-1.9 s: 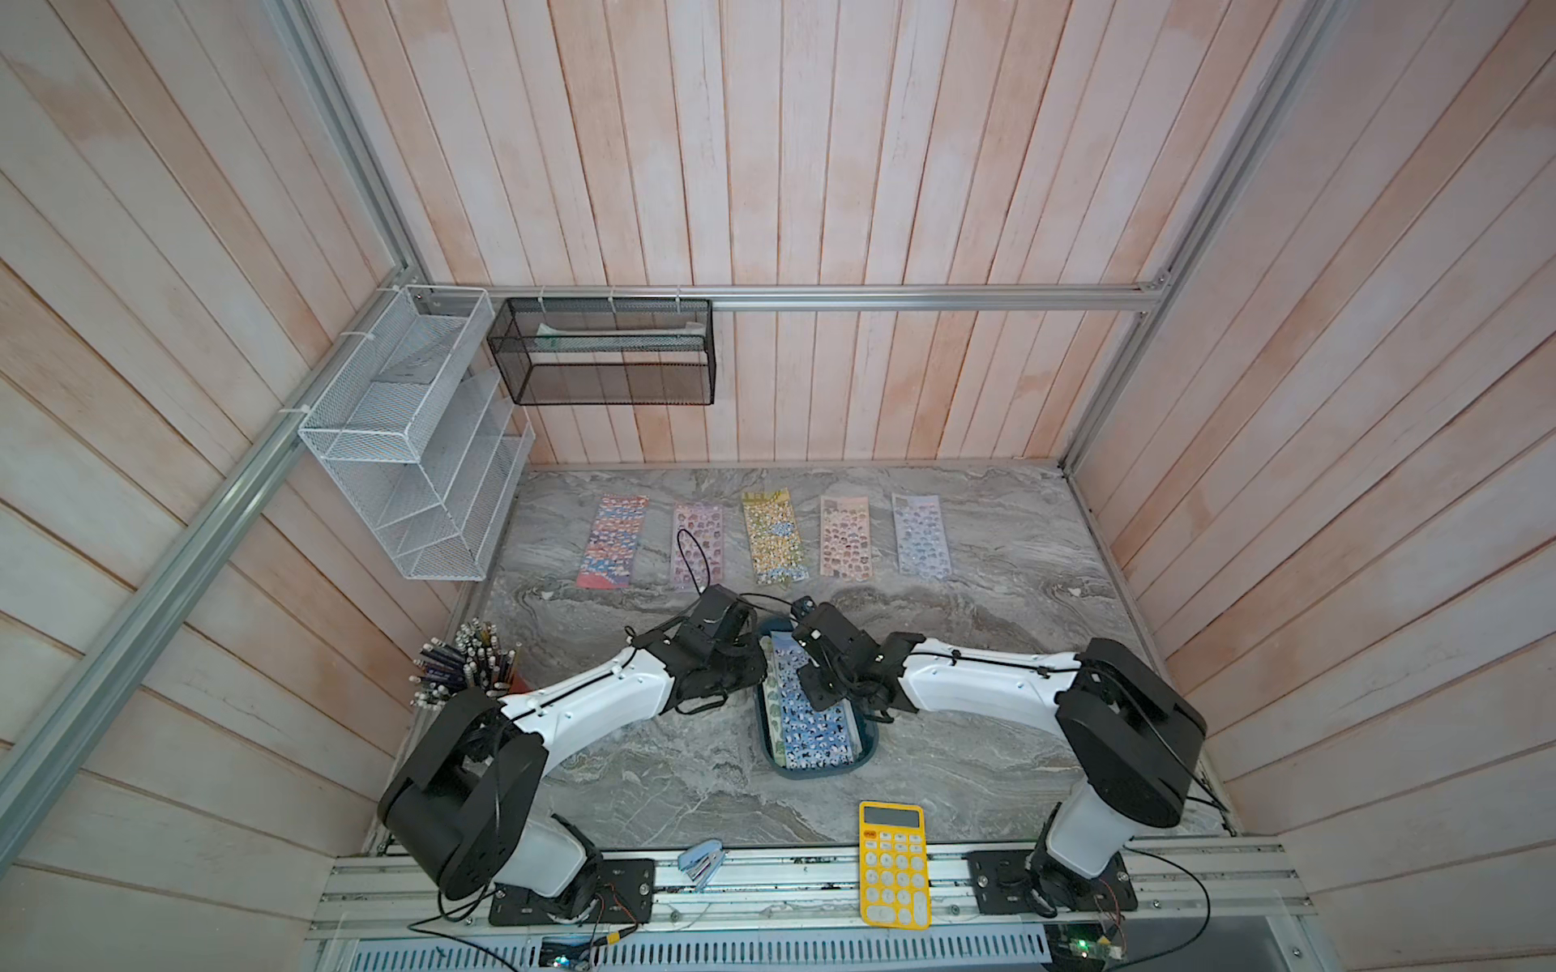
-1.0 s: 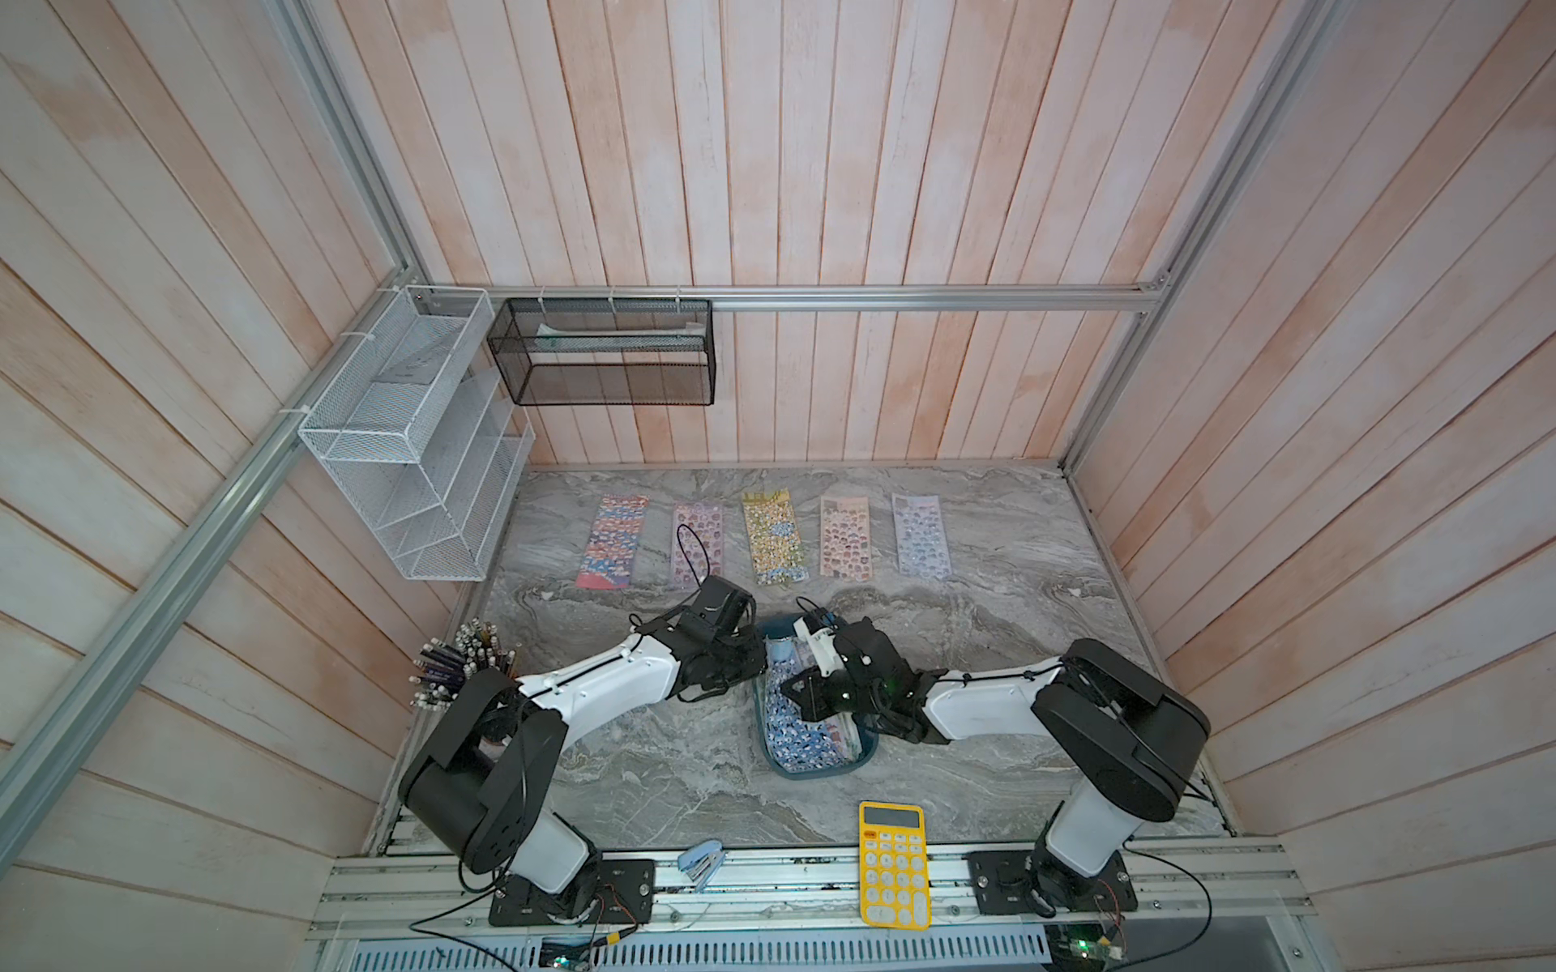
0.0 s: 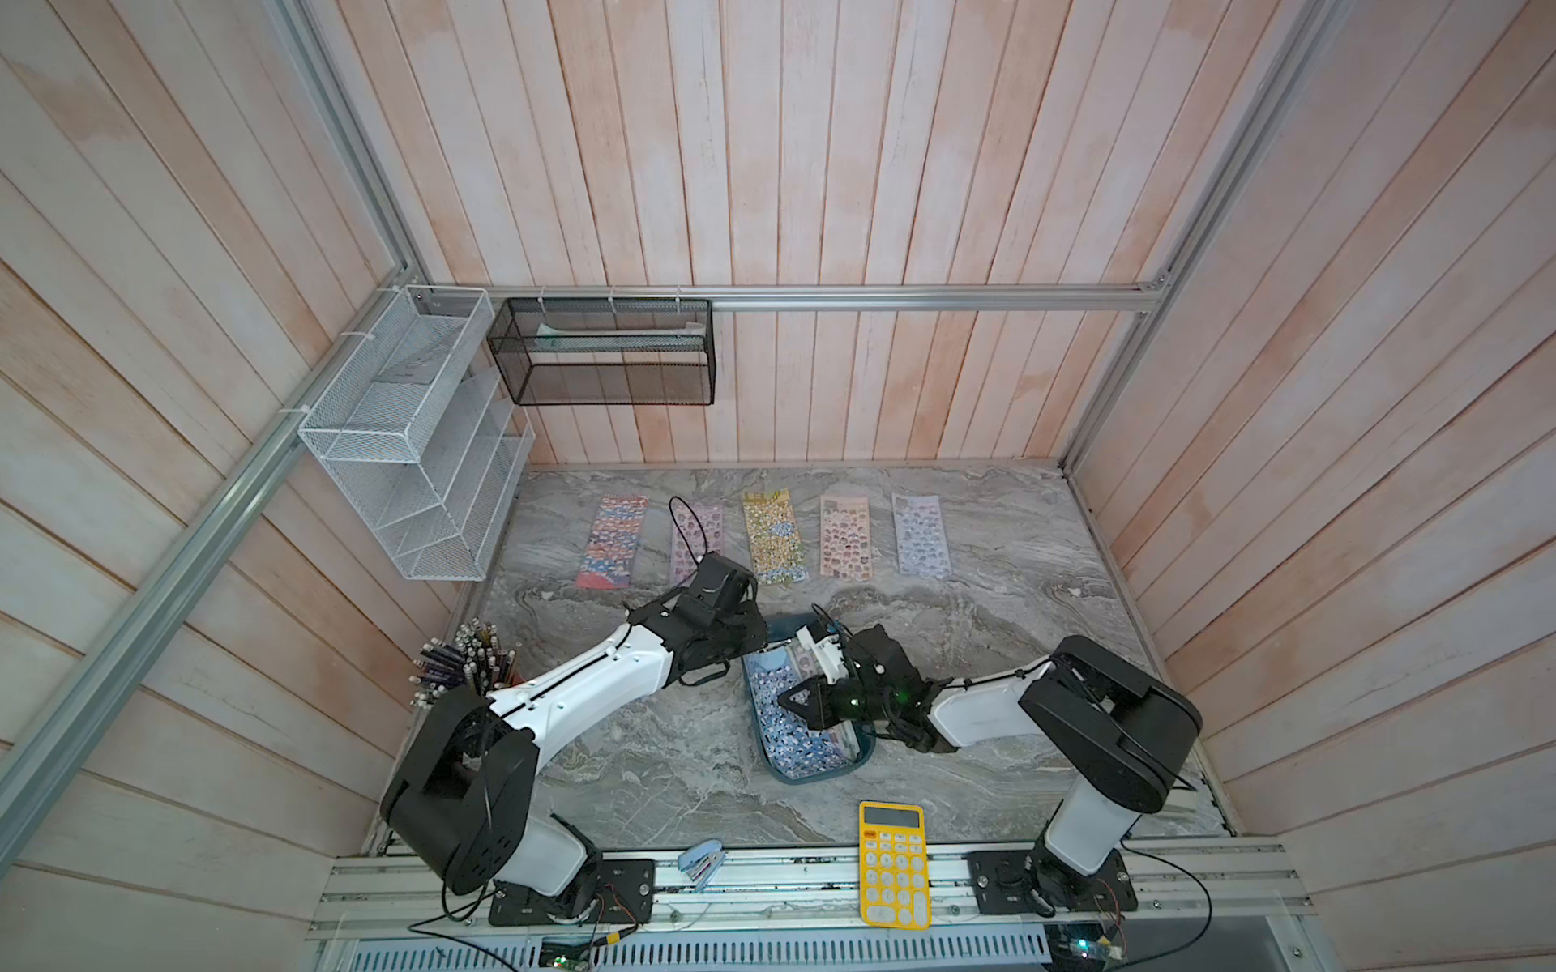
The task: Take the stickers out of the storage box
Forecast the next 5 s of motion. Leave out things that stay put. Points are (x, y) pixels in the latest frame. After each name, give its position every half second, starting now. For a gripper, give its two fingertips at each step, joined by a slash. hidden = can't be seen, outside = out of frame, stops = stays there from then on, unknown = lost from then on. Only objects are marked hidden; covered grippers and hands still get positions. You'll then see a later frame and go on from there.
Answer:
blue sticker sheet: (790, 707) (790, 707) (790, 707) (792, 704) (783, 663) (780, 585) (811, 539) (822, 545) (825, 542) (826, 537) (828, 526)
robot's left gripper: (743, 636)/(766, 628) (736, 652)/(745, 649) (735, 652)/(748, 649) (744, 648)/(745, 648) (770, 606)/(772, 606) (753, 504)/(754, 504) (793, 474)/(794, 474) (808, 476)/(809, 476) (782, 504)/(818, 514) (814, 532)/(815, 532) (809, 518)/(810, 518)
robot's right gripper: (779, 701)/(780, 701) (776, 701)/(777, 700) (776, 700)/(777, 700) (776, 700)/(777, 700) (775, 639)/(787, 633) (831, 575)/(873, 558) (841, 577)/(869, 554) (833, 562)/(835, 557) (841, 561)/(841, 561) (837, 559)/(838, 558) (843, 572)/(845, 569)

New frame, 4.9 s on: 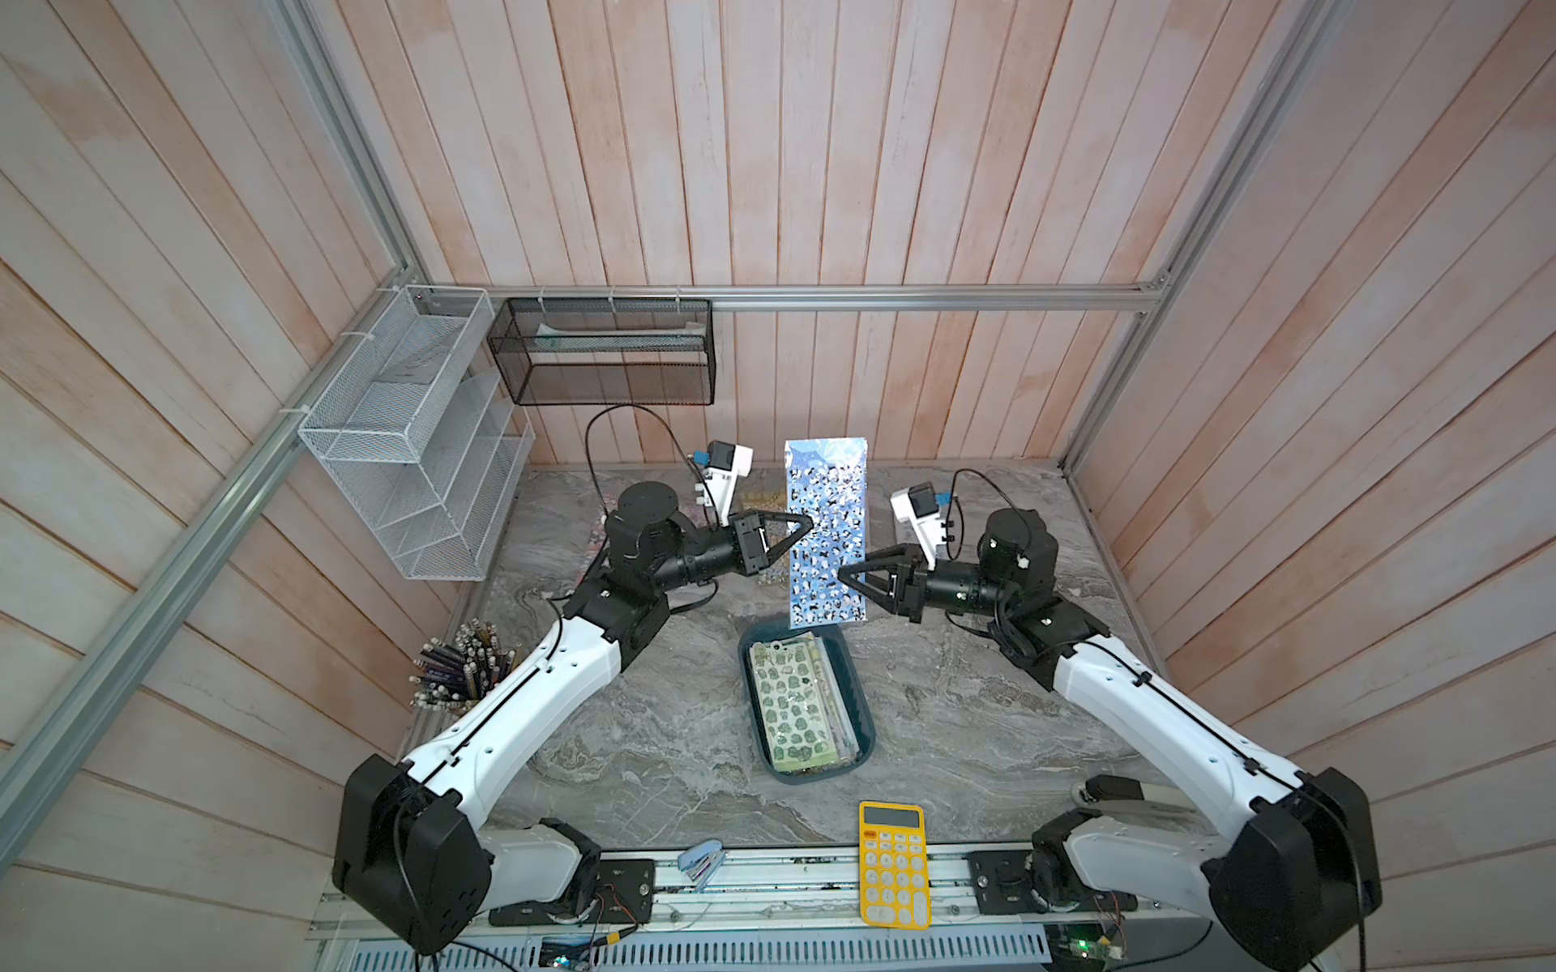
blue sticker sheet: (827, 532) (835, 502) (901, 476) (934, 490) (955, 512) (976, 535) (984, 539) stops
robot's left gripper: (811, 522)/(811, 522) (784, 512)/(816, 512) (740, 514)/(782, 512) (694, 520)/(736, 509) (695, 524)/(735, 515) (698, 529)/(735, 519) (707, 537)/(741, 523) (699, 534)/(734, 519) (686, 576)/(722, 562) (713, 635)/(750, 625) (737, 679)/(754, 676)
robot's right gripper: (840, 572)/(844, 565) (853, 548)/(853, 548) (920, 509)/(921, 509) (985, 524)/(986, 524) (1004, 544)/(1006, 544) (995, 558)/(997, 558) (1000, 562)/(1012, 561) (1013, 563)/(1040, 563) (921, 552)/(947, 549) (798, 647)/(817, 635) (789, 673)/(806, 662)

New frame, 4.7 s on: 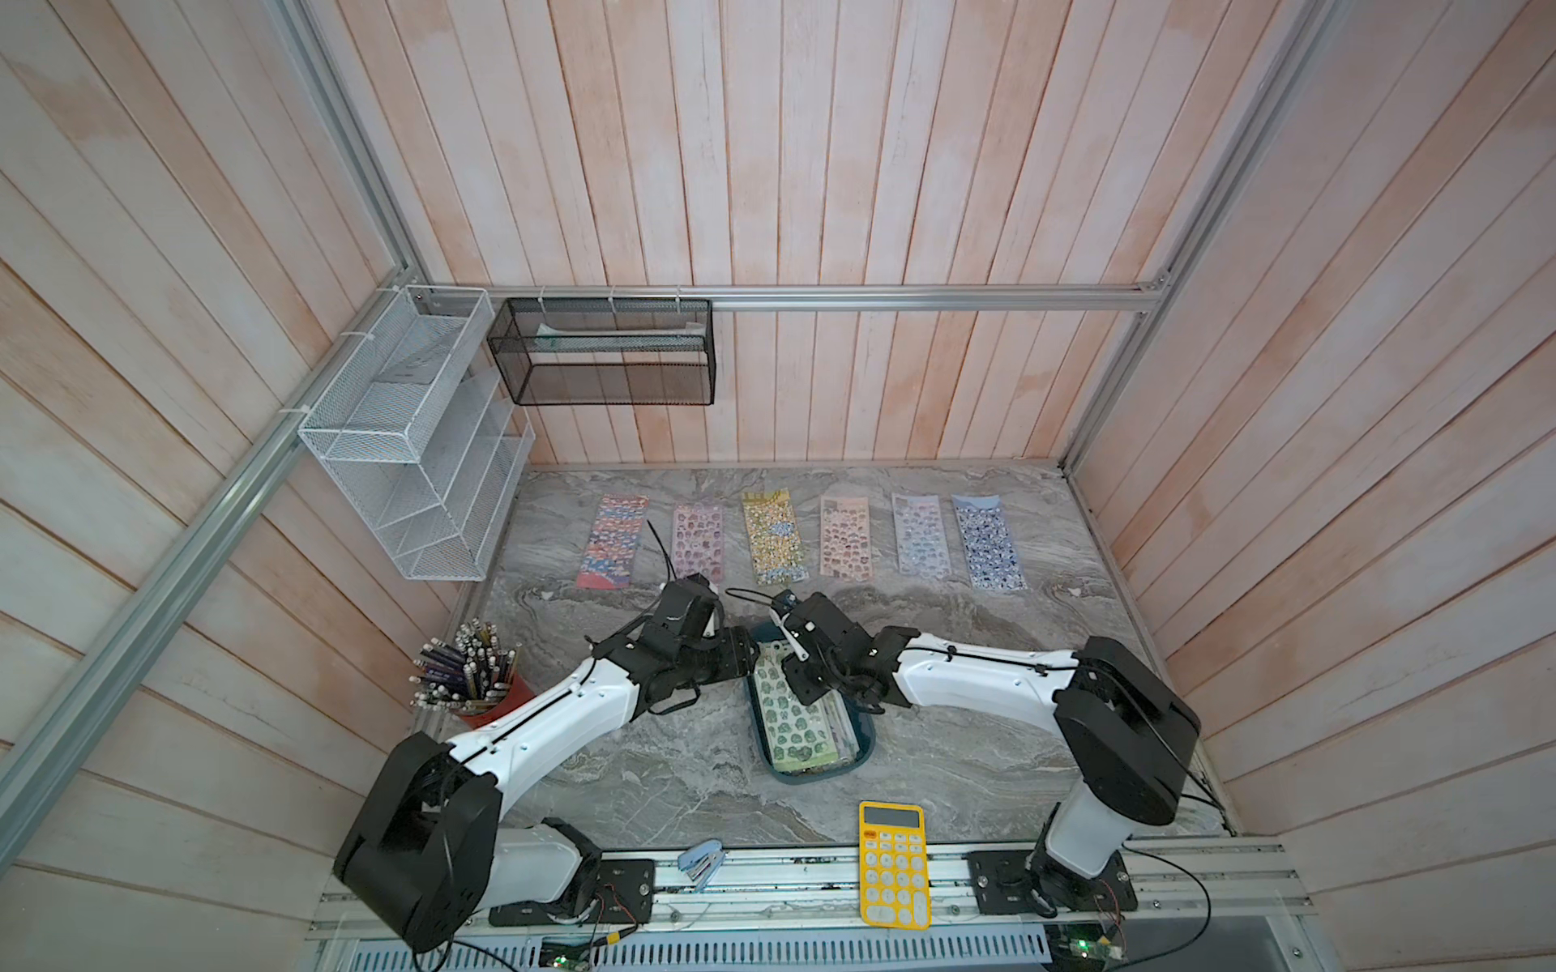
green sticker sheet: (795, 705) (791, 704) (788, 703) (783, 702) (777, 700) (774, 704) (779, 705) (775, 697) (768, 688) (780, 680) (785, 683)
teal storage box: (807, 697) (804, 696) (802, 696) (799, 694) (798, 693) (795, 694) (797, 695) (785, 687) (768, 678) (780, 673) (785, 676)
robot's right gripper: (786, 670)/(804, 657) (791, 673)/(806, 663) (807, 672)/(816, 666) (775, 685)/(780, 682) (770, 687)/(774, 686) (761, 698)/(764, 697) (764, 689)/(768, 687) (781, 684)/(795, 678) (752, 678)/(762, 673) (766, 675)/(778, 669) (790, 653)/(802, 647)

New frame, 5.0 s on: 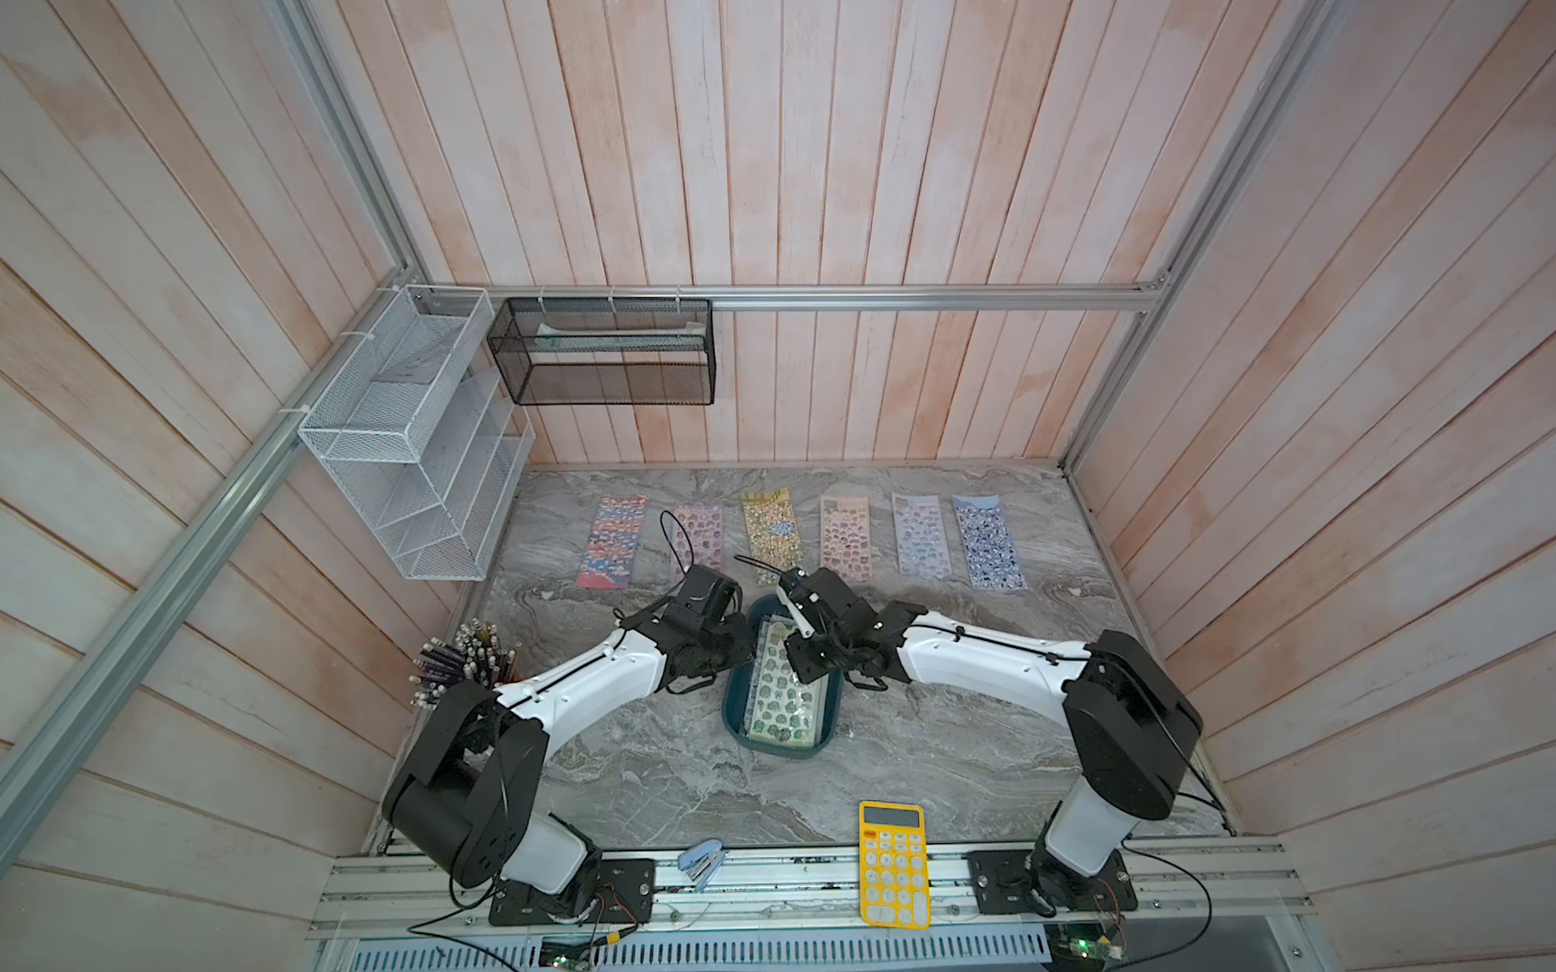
teal storage box: (785, 676) (817, 668) stops
robot's left gripper: (732, 652)/(756, 643) (764, 669)/(768, 668) (766, 670)/(770, 668) (741, 663)/(766, 652) (751, 635)/(770, 627) (751, 634)/(764, 629) (767, 622)/(774, 620) (754, 622)/(773, 619) stops
robot's right gripper: (790, 653)/(802, 647) (808, 663)/(820, 657) (773, 666)/(785, 663) stops

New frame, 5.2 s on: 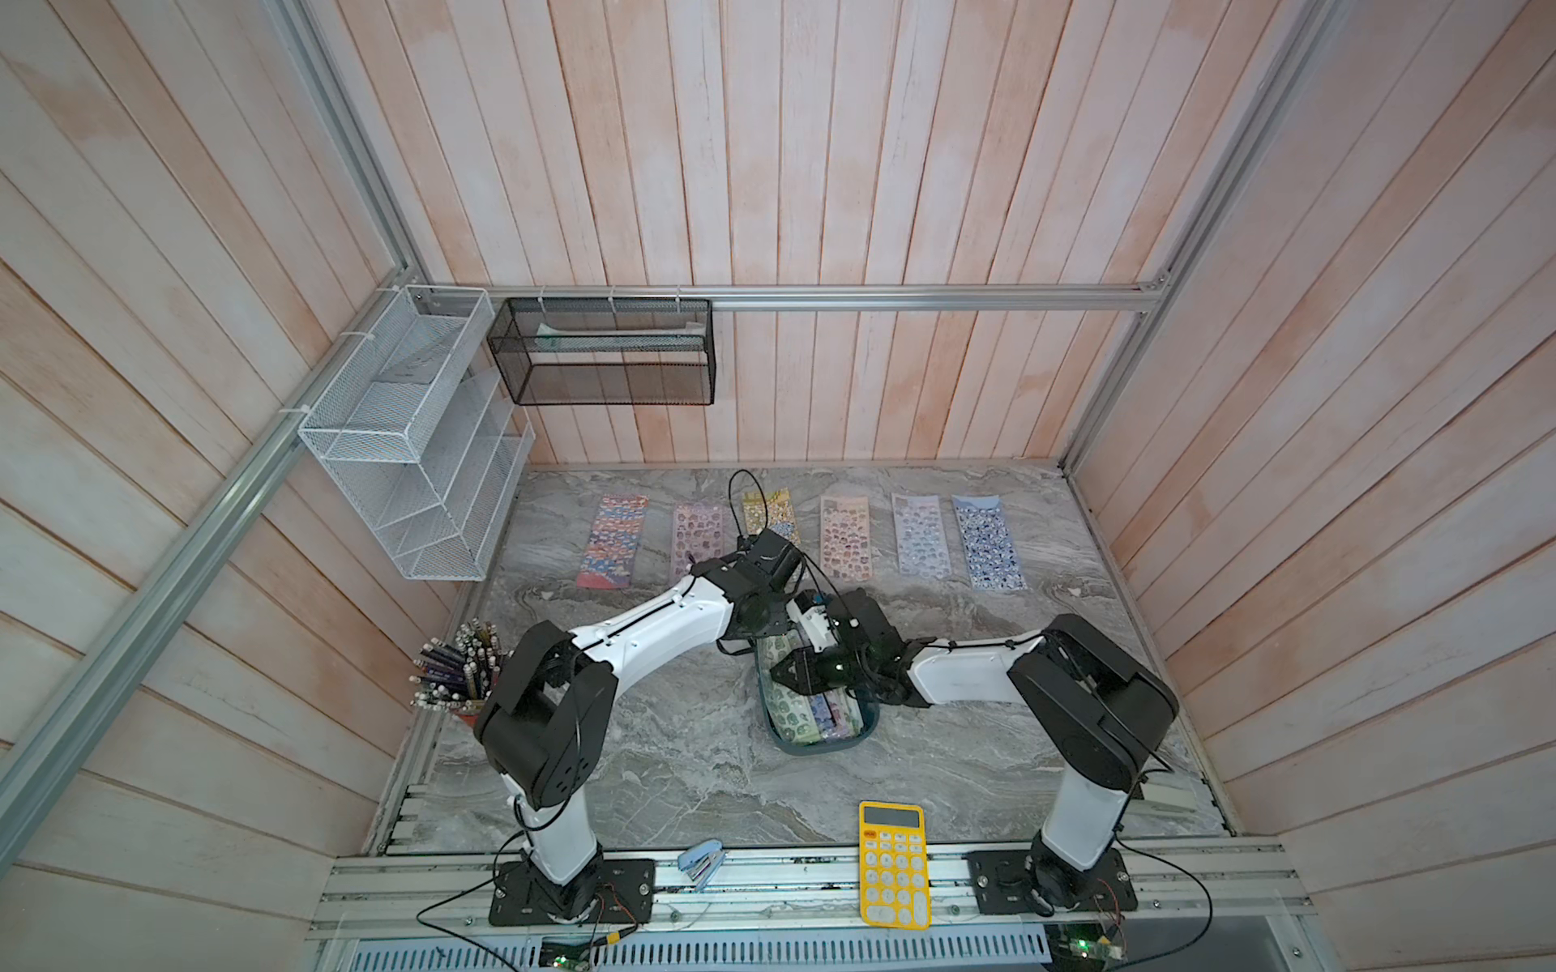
green sticker sheet: (790, 680) (790, 680) (789, 672) (788, 663) (814, 583) (832, 571) (832, 559) (878, 528) (938, 508) (987, 503) (1036, 498)
robot's left gripper: (757, 621)/(759, 621) (762, 626)/(772, 625) (764, 633)/(765, 633) (783, 589)/(785, 589) (806, 515)/(807, 515) (817, 500)/(818, 500) (818, 490)/(819, 490) (769, 498)/(807, 492) (722, 506)/(765, 494) (707, 510)/(752, 495) (713, 515)/(760, 500)
robot's right gripper: (771, 676)/(780, 674) (771, 677)/(780, 674) (771, 677)/(780, 674) (802, 631)/(816, 626) (883, 566)/(915, 560) (875, 575)/(887, 567) (847, 598)/(847, 596) (870, 548)/(871, 548) (983, 539)/(984, 539) (1030, 546)/(1031, 546) (1033, 538)/(1034, 538)

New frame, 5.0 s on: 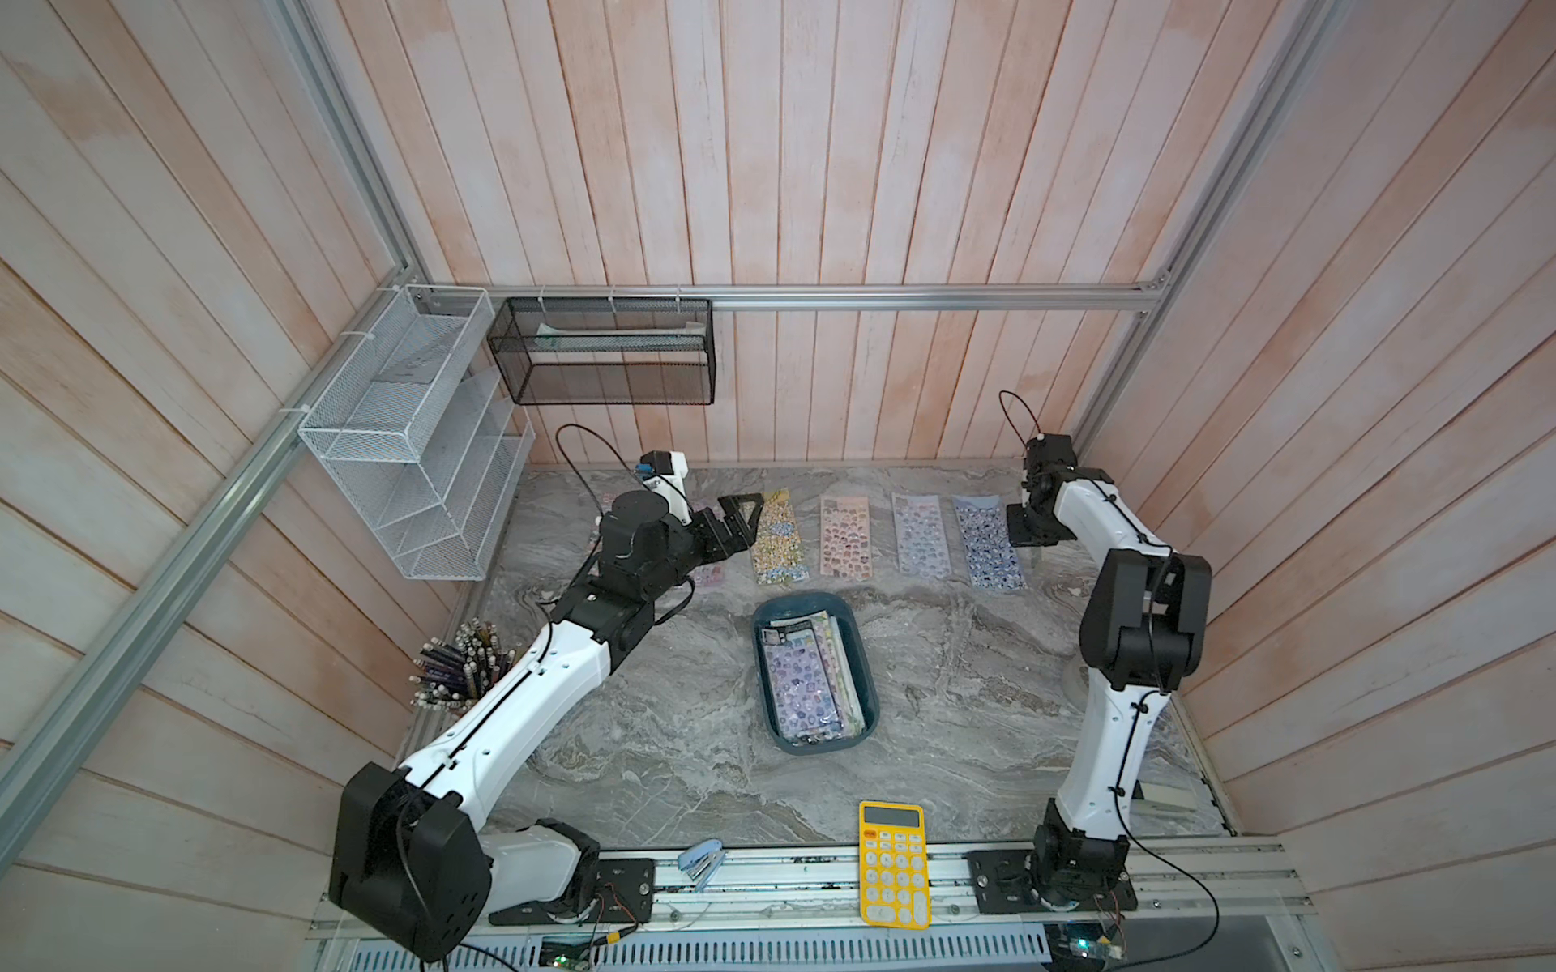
green sticker sheet: (1036, 498) (1054, 508) (1069, 536) (1070, 550) stops
robot's left gripper: (713, 515)/(760, 500) (717, 508)/(765, 493) (726, 505)/(774, 490) (737, 509)/(783, 492) (740, 511)/(785, 494) (737, 501)/(783, 486) (727, 509)/(772, 494) (728, 509)/(772, 492) (729, 512)/(773, 495) (710, 505)/(754, 485) (688, 544)/(728, 522)
robot's right gripper: (1033, 538)/(1034, 538) (1032, 542)/(1033, 542) (1072, 550)/(1073, 550) (1074, 569)/(1076, 570) (1059, 564)/(1080, 563) (1067, 537)/(1103, 539) (1047, 564)/(1048, 564) (1048, 579)/(1049, 579) (1054, 578)/(1055, 578) (1062, 512)/(1065, 512) (952, 532)/(959, 532)

